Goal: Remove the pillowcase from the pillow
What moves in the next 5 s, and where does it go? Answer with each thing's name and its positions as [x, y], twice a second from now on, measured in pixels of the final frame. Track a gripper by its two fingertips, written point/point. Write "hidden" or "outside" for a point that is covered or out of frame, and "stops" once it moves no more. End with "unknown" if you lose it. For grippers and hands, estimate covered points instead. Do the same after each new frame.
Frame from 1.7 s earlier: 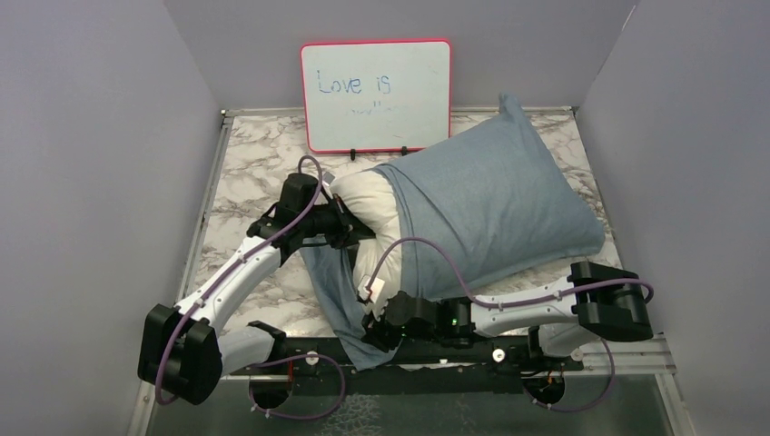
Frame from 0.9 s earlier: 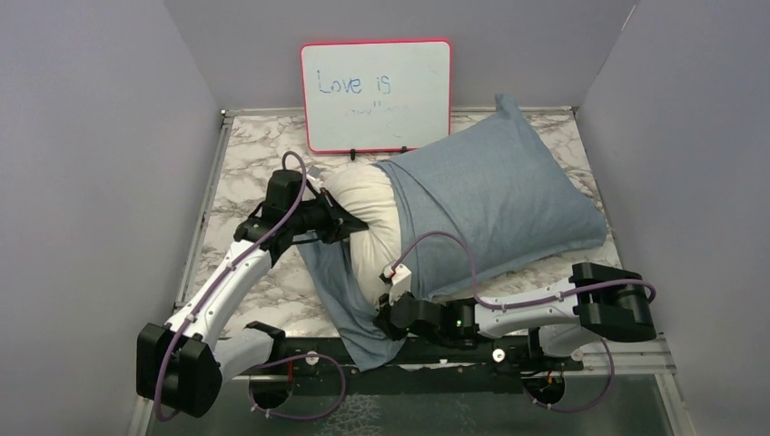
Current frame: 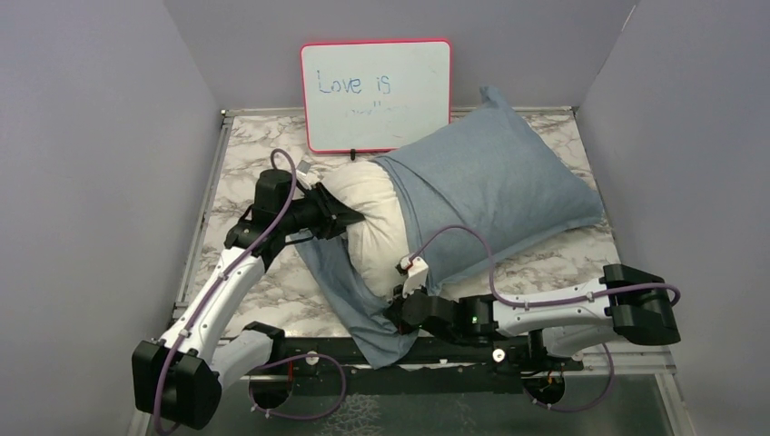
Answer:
white pillow: [450, 200] [448, 202] [448, 204] [449, 203] [452, 200] [450, 196] [451, 194] [455, 187] [455, 183] stops
blue pillowcase: [470, 205] [470, 206] [469, 207] [469, 207] [471, 206] [476, 198] [479, 194] [482, 188] [484, 184] stops
robot's left gripper: [358, 220]/[362, 215] [341, 257]/[358, 247] [352, 271]/[371, 267] [381, 268]/[381, 268] [396, 248]/[396, 248] [380, 249]/[380, 249] [372, 253]/[372, 253] [381, 227]/[381, 227] [384, 216]/[384, 216] stops
robot's right gripper: [384, 313]/[384, 313] [378, 313]/[378, 313] [374, 314]/[374, 314] [373, 318]/[374, 316] [369, 328]/[373, 321] [391, 301]/[401, 297] [401, 301]/[423, 297] [399, 289]/[425, 284] [399, 269]/[407, 268] [426, 256]/[426, 256] [415, 276]/[428, 272]

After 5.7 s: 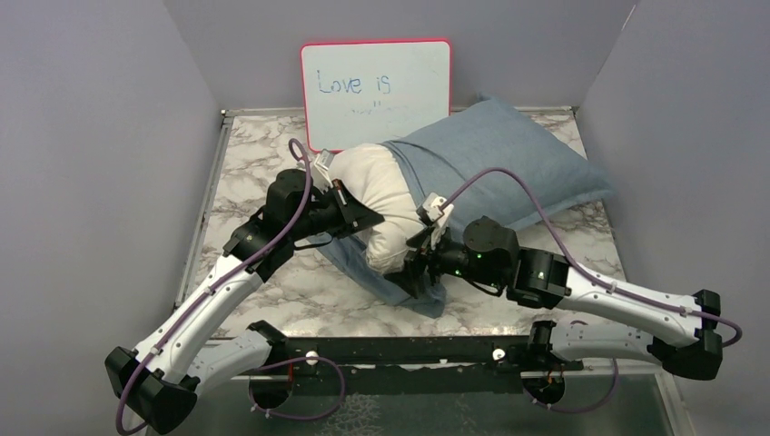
white pillow: [456, 182] [455, 179] [453, 178] [451, 178] [451, 176] [449, 175] [444, 177] [442, 181] [444, 185] [445, 212] [446, 231]
blue pillowcase: [484, 183] [482, 183] [481, 183] [482, 182] [485, 179] [488, 180] [488, 183] [489, 186] [490, 189] [486, 202] [487, 213]
robot's left gripper: [382, 216]/[382, 216] [380, 214]/[380, 214] [378, 208]/[378, 207] [306, 230]/[333, 213] [320, 243]/[346, 224] [336, 230]/[350, 214] [344, 250]/[349, 243] [366, 252]/[377, 240] [327, 254]/[342, 236] [305, 255]/[321, 235] [315, 271]/[335, 251]
robot's right gripper: [385, 274]/[405, 244] [371, 264]/[394, 229] [381, 227]/[387, 222] [380, 229]/[385, 226] [388, 222]/[393, 219] [395, 219]/[399, 217] [391, 217]/[395, 215] [390, 217]/[394, 214] [403, 232]/[406, 230] [383, 319]/[393, 302] [390, 270]/[412, 247]

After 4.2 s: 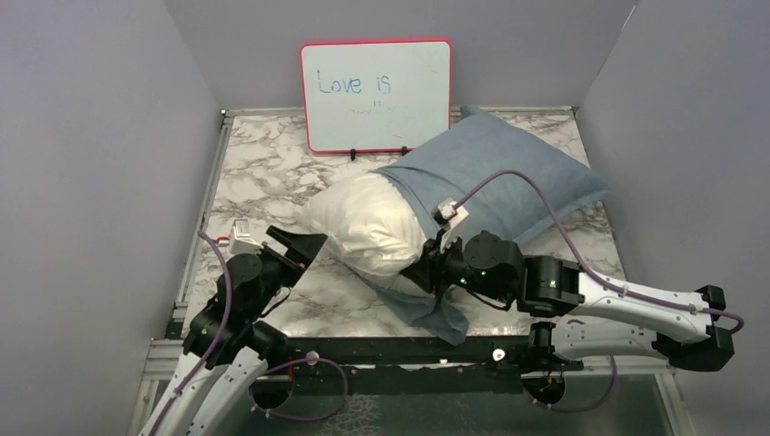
white pillow: [445, 202] [446, 221] [447, 238] [446, 235] [443, 226] [440, 218] [437, 212] [435, 207] [435, 208] [435, 213] [434, 214]
blue pillowcase: [486, 196] [487, 207] [487, 217] [486, 215] [484, 212] [481, 208] [478, 206] stops
robot's left gripper: [310, 253]/[324, 235] [309, 262]/[328, 241] [327, 278]/[345, 260] [355, 266]/[356, 265] [335, 239]/[335, 239] [330, 216]/[330, 216] [305, 204]/[330, 189] [292, 244]/[318, 229] [323, 252]/[342, 244] [323, 278]/[343, 266] [326, 288]/[345, 277]
robot's right gripper: [402, 267]/[405, 264] [382, 317]/[389, 290] [405, 264]/[427, 253] [428, 264]/[428, 264] [442, 254]/[442, 254] [397, 279]/[418, 269] [402, 290]/[425, 286] [398, 285]/[423, 286] [395, 284]/[421, 287] [388, 287]/[413, 290] [381, 267]/[408, 270]

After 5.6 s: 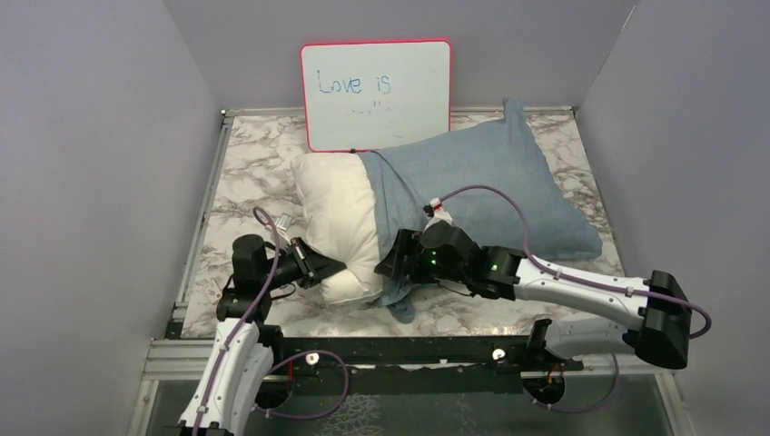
robot's left gripper: [345, 265]/[345, 264] [344, 245]/[344, 245] [343, 248]/[343, 248] [343, 249]/[343, 249] [340, 246]/[340, 246] [333, 243]/[333, 242] [328, 246]/[329, 245] [329, 246]/[329, 246] [331, 248]/[331, 247] [329, 254]/[330, 253] [330, 262]/[330, 262]
robot's right gripper: [377, 269]/[403, 271] [415, 280]/[430, 290] [405, 268]/[419, 280] [410, 267]/[420, 279] [432, 259]/[432, 259] [480, 254]/[480, 254] [435, 273]/[453, 285] [417, 277]/[421, 279] [462, 257]/[462, 257] [435, 269]/[451, 272] [390, 200]/[422, 192]

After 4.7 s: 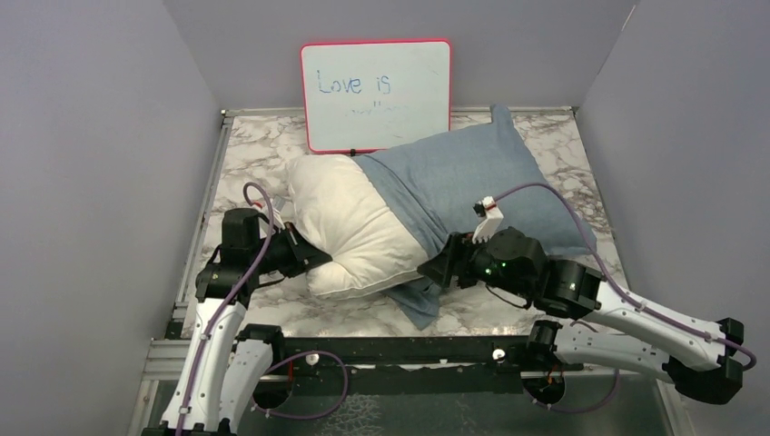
white pillow: [430, 210] [428, 217] [428, 226] [425, 238] [425, 240] [425, 246] [425, 248] [425, 253] [424, 258] stops
blue pillowcase: [475, 202] [475, 207] [475, 212] [473, 216] [473, 216] [473, 219] [471, 221] [467, 223] stops
robot's left gripper: [329, 257]/[330, 256] [330, 266]/[330, 266] [302, 261]/[328, 247] [298, 189]/[329, 186] [302, 155]/[332, 161] [326, 203]/[341, 204] [333, 199]/[333, 199] [331, 214]/[331, 214] [331, 224]/[331, 224] [330, 225]/[330, 225] [335, 235]/[335, 235]
robot's right gripper: [420, 265]/[438, 262] [379, 169]/[413, 162] [398, 211]/[410, 209] [400, 230]/[409, 229] [401, 231]/[410, 230] [402, 231]/[412, 230] [392, 212]/[412, 209] [361, 184]/[387, 175] [378, 187]/[378, 187] [411, 164]/[411, 164] [378, 176]/[395, 169]

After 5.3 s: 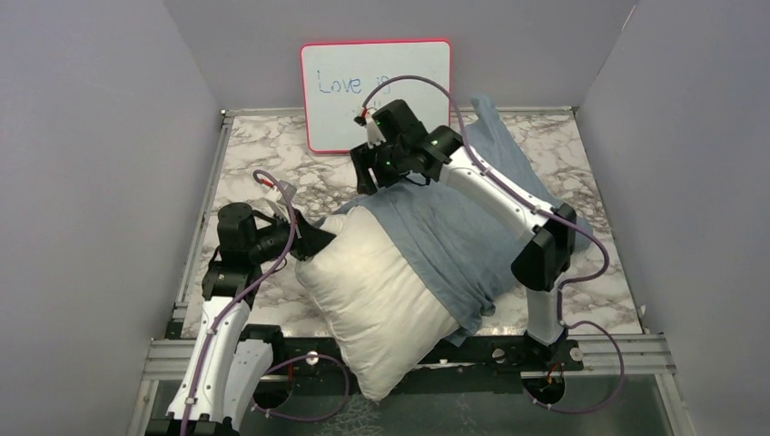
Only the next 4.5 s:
white pillow: [427, 263] [427, 263] [427, 261] [427, 262] [427, 263] [432, 257] [430, 258] [420, 224] stops
blue pillowcase: [467, 226] [473, 222] [473, 224] [474, 225] [475, 223] [494, 223] [493, 228] [483, 212] [477, 211] [476, 211]
robot's left gripper: [336, 235]/[336, 235] [336, 234]/[336, 234] [336, 233]/[336, 233] [335, 233]/[335, 233] [335, 233]/[335, 233] [334, 228]/[334, 228] [332, 229]/[332, 229] [308, 156]/[322, 153] [276, 178]/[308, 168] [322, 213]/[352, 208]
robot's right gripper: [359, 191]/[378, 180] [390, 180]/[390, 180] [451, 106]/[451, 106] [384, 178]/[404, 168] [401, 193]/[401, 193] [436, 161]/[436, 161] [440, 155]/[463, 150] [453, 237]/[473, 237] [444, 264]/[460, 267] [434, 266]/[441, 272]

